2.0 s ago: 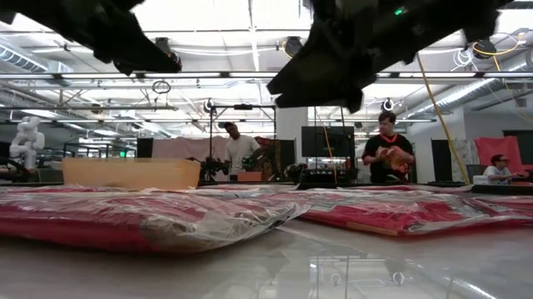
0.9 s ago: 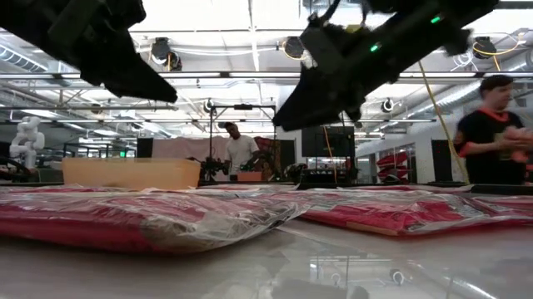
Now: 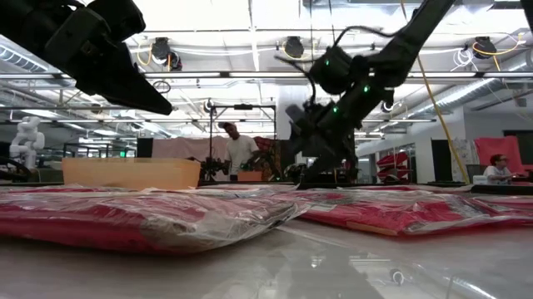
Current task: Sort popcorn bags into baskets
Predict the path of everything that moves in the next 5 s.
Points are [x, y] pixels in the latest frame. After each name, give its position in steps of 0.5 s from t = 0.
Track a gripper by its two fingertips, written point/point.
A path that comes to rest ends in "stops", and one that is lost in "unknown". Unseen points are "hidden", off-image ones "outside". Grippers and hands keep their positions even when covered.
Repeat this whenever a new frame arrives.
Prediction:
red popcorn bag: [248, 190] [243, 184] [238, 178] [237, 167] [231, 157] [226, 152] [224, 147] [223, 143] [230, 141] [236, 114] [228, 145]
robot's left gripper: [171, 111]/[169, 107] [171, 111]/[169, 107] [167, 117]/[165, 114] [175, 120]/[179, 117] [172, 135]/[178, 131] [168, 144]/[169, 134] [170, 144]/[171, 133] [188, 152]/[186, 144] [191, 138]/[190, 138] [192, 110]/[191, 109] [184, 129]/[183, 129]
robot's right gripper: [283, 163]/[305, 176] [278, 188]/[293, 198] [271, 182]/[272, 182] [270, 136]/[270, 136] [270, 120]/[270, 120] [264, 103]/[264, 103] [261, 96]/[261, 96] [260, 96]/[260, 96] [265, 89]/[266, 90] [244, 48]/[261, 66] [231, 117]/[243, 124]

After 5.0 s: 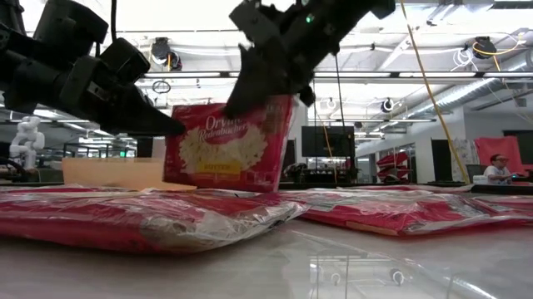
red popcorn bag: [228, 145] [238, 121] [294, 8] [280, 0] [255, 0] [237, 0] [220, 16] [177, 56] [164, 126] [168, 152] [167, 155]
robot's left gripper: [184, 129]/[183, 129] [184, 109]/[175, 95] [175, 60]/[150, 27] [176, 4]/outside outside outside outside [170, 56]/[170, 56] [160, 128]/[161, 127] [162, 147]/[163, 147] [163, 147]/[166, 146]
robot's right gripper: [231, 117]/[243, 124] [245, 98]/[247, 99] outside outside outside outside outside [263, 61]/[277, 63] [267, 82]/[277, 85] [276, 96]/[285, 98] [277, 96]/[285, 98]

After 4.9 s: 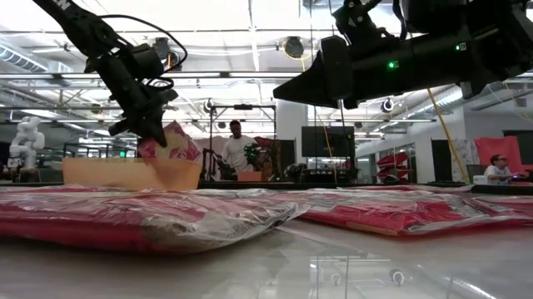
red popcorn bag: [169, 153] [158, 164] [143, 184] stops
red popcorn bag: [232, 197] [232, 197] [232, 197] [232, 197] [232, 197] [232, 193] [238, 179] [266, 139] [279, 129] [283, 102] [294, 68]
robot's left gripper: [164, 147]/[166, 146] [154, 150]/[162, 148] [158, 147]/[167, 145] [218, 119]/[218, 116] [173, 150]/[161, 143] [150, 200]/[129, 204] [188, 180]/[187, 180] [224, 136]/[224, 135] [231, 127]/[231, 125] [231, 93]/[232, 82] [211, 92]/[213, 82]
robot's right gripper: [277, 96]/[285, 98] [277, 96]/[285, 98] [277, 96]/[285, 99] [279, 112]/[288, 114] [282, 123]/[290, 125] [280, 125]/[288, 126] [289, 133]/[293, 130] [287, 133]/[294, 109] [286, 132]/[287, 127] [285, 116]/[285, 116] [308, 76]/[308, 76]

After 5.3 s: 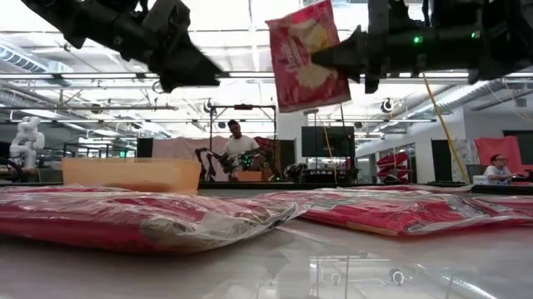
red popcorn bag: [308, 56] [294, 87] [272, 85] [247, 51] [219, 12] [218, 0] [223, 13] [229, 47] [233, 72] [233, 80] [193, 85]
robot's left gripper: [220, 82]/[222, 72] [240, 33]/[244, 14] [252, 63]/[256, 51] [226, 40]/[226, 39] outside outside outside [194, 22]/[194, 3] [242, 52]/[244, 36] [245, 54]/[245, 53] [209, 53]/[209, 52]
robot's right gripper: [312, 59]/[313, 59] [297, 111]/[297, 112] [274, 76]/[274, 77] [275, 74]/[278, 78] [280, 47]/[285, 59] [238, 6]/[243, 20] [236, 9]/[236, 11] [265, 52]/[265, 53] [263, 73]/[263, 75] [265, 78]/[265, 79] [267, 73]/[271, 79]

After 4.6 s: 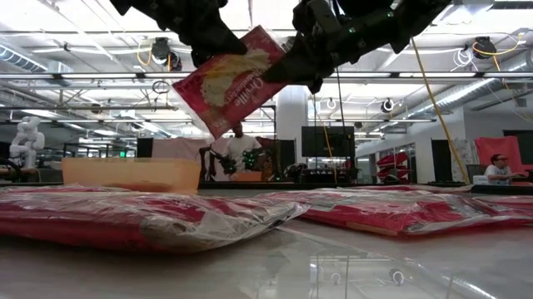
red popcorn bag: [233, 81] [183, 86] [167, 119] [151, 153] [137, 179] stops
robot's left gripper: [244, 56]/[244, 53] [192, 63]/[193, 63] [145, 97]/[146, 97] [135, 132]/[138, 131] [129, 142]/[137, 142] [167, 157]/[171, 157] [157, 164]/[170, 167] [156, 164]/[163, 170] [154, 170]/[160, 175] [161, 178]/[163, 179] [168, 147]/[168, 147]
robot's right gripper: [264, 75]/[264, 77] [268, 74]/[272, 80] [274, 84]/[277, 90] [283, 97]/[286, 102] [282, 94]/[285, 101] [281, 90]/[284, 98] [281, 91]/[284, 98] [283, 95]/[286, 102] [283, 94]/[286, 102] [281, 90]/[284, 98] [267, 78]/[273, 89]

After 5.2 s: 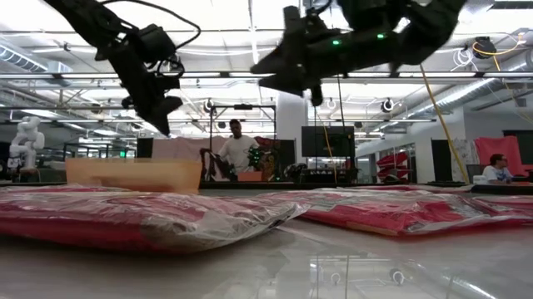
red popcorn bag: [139, 179] [140, 179] [141, 179] [142, 179] [142, 179] [142, 179] [140, 171] [138, 163] [137, 155] [168, 90] [183, 86]
robot's left gripper: [169, 134]/[169, 134] [157, 168]/[165, 170] [162, 173]/[170, 178] [158, 177]/[167, 179] [157, 170]/[166, 173] [162, 169]/[171, 173] [158, 180]/[166, 184] [163, 183]/[164, 184] [167, 147]/[167, 147] [188, 63]/[188, 63] [204, 54]/[204, 54]
robot's right gripper: [251, 71]/[258, 82] [232, 94]/[240, 104] [237, 104]/[245, 111] [237, 102]/[245, 110] [238, 103]/[246, 111] [239, 105]/[247, 113] [239, 105]/[247, 113] [239, 106]/[247, 114] [241, 98]/[250, 106] [196, 68]/[211, 78] [191, 68]/[207, 79]

